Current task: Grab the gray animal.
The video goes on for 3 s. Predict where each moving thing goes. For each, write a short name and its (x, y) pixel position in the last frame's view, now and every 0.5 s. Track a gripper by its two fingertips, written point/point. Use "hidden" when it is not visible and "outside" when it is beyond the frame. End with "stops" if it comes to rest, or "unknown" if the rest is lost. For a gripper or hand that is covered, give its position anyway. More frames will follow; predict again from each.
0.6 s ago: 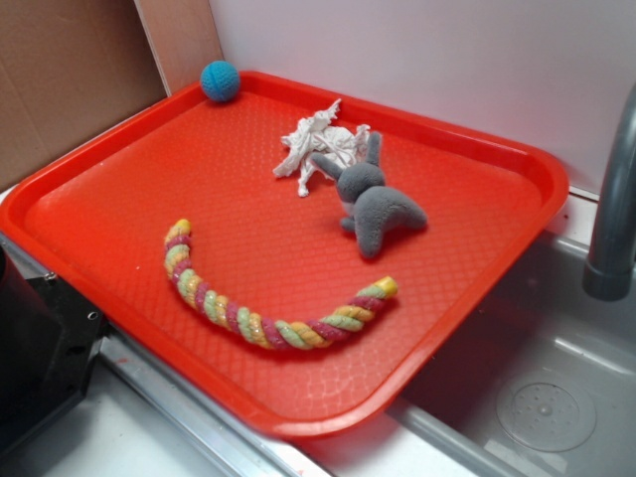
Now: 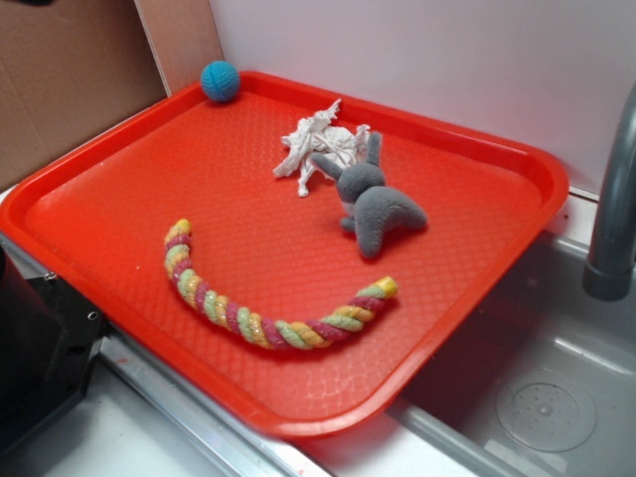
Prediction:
gray plush bunny: (374, 202) (374, 202) (374, 202) (373, 200) (366, 197) (337, 179) (285, 103)
robot's right gripper: outside (88, 7)/outside (248, 91)/(337, 68) (305, 179)/(386, 161) (329, 216)/(398, 201) (320, 217)/(376, 207) (234, 98)/(289, 97)

